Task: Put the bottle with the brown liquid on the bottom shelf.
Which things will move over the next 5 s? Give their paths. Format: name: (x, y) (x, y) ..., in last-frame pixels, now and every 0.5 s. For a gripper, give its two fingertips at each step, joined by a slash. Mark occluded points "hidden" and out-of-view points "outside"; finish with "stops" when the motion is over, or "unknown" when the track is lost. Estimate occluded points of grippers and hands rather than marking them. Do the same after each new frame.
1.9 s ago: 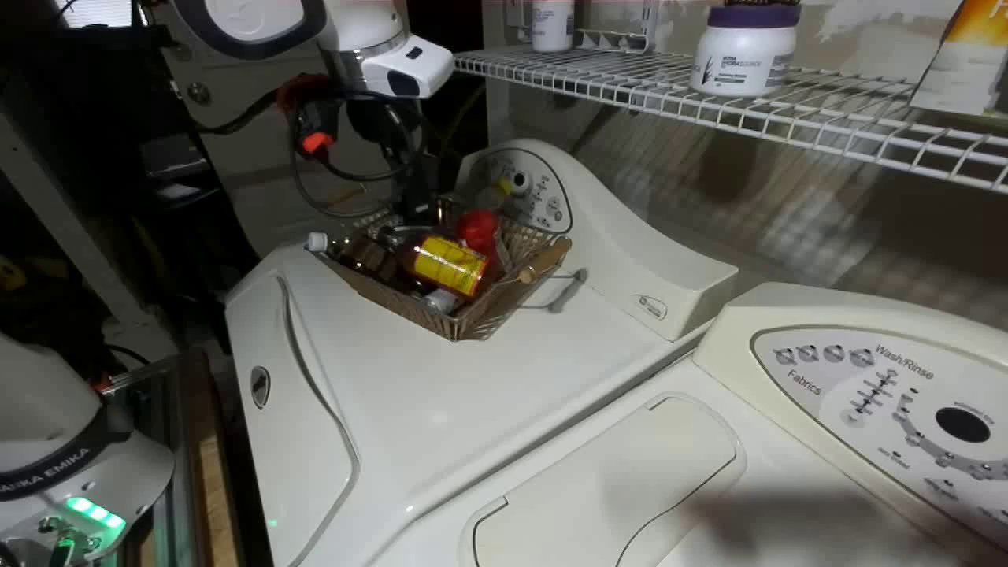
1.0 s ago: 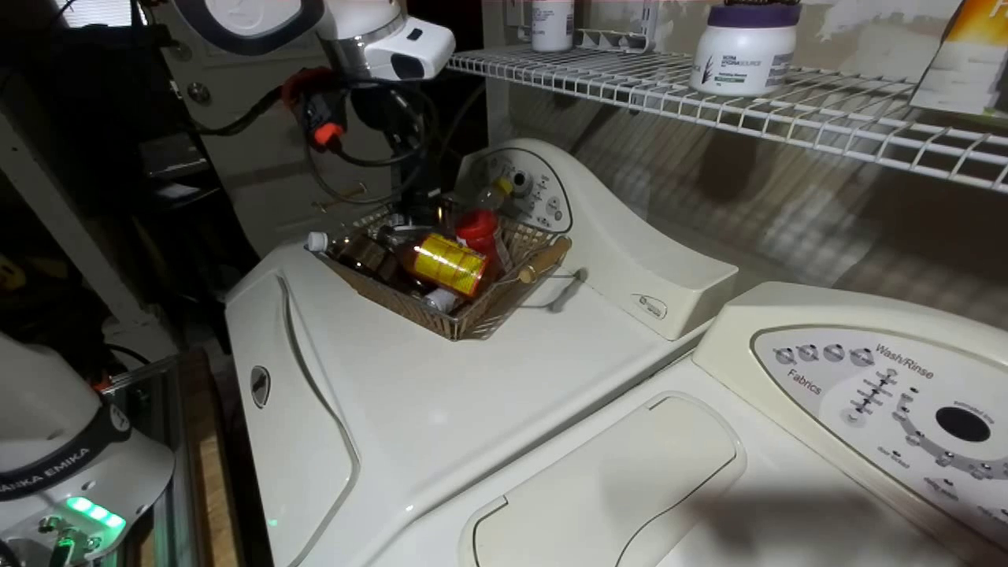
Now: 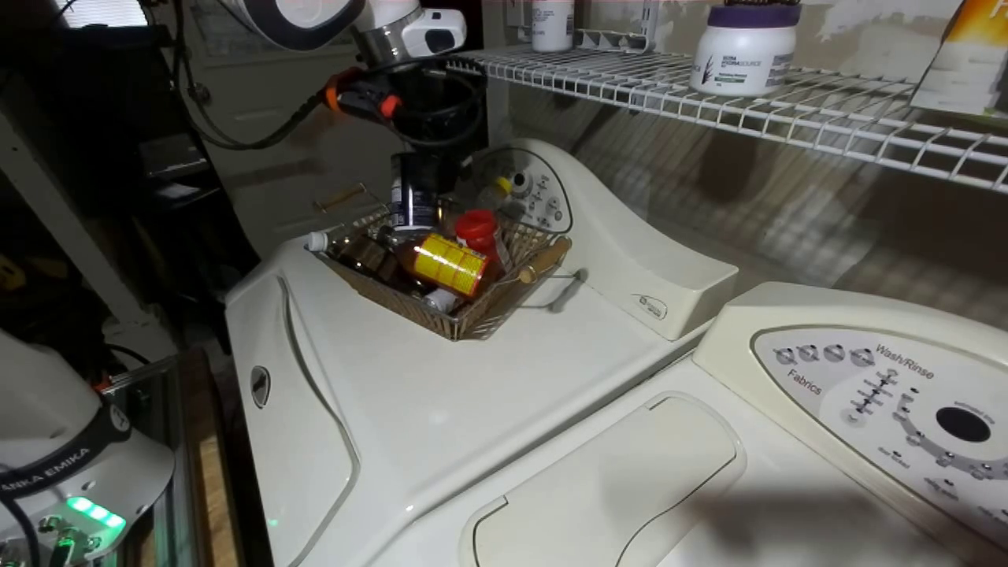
yellow-capped bottle of brown liquid: (454, 232) (454, 232) (454, 232) (454, 232) (454, 231) (455, 223) (460, 205) (468, 180) (471, 148) (464, 113) (464, 60)
red container with red lid: (480, 247) (480, 247) (480, 247) (480, 247) (481, 247) (489, 243) (500, 239) (511, 237) (518, 238) stops
gripper: (466, 177)/(431, 165) (488, 184)/(452, 173) (497, 194)/(461, 183) (500, 204)/(467, 193) (495, 207)/(479, 201) (495, 193)/(479, 187) (494, 152)/(478, 148) (487, 130)/(471, 125) (483, 87)/(468, 82) (473, 59)/(457, 53) outside

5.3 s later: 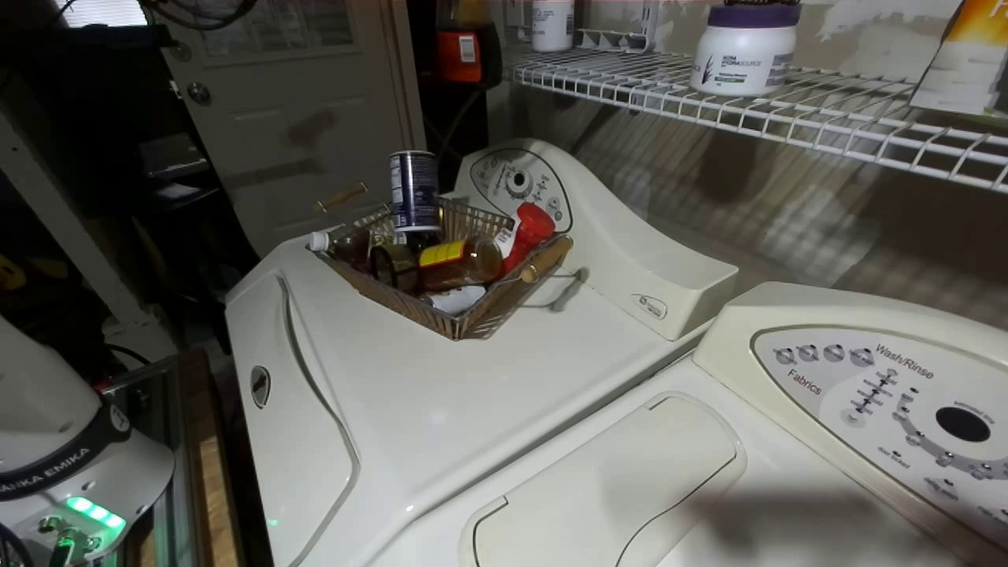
yellow-capped bottle of brown liquid: (466, 19) (511, 10) (539, 3) (550, 5) (553, 6) stops

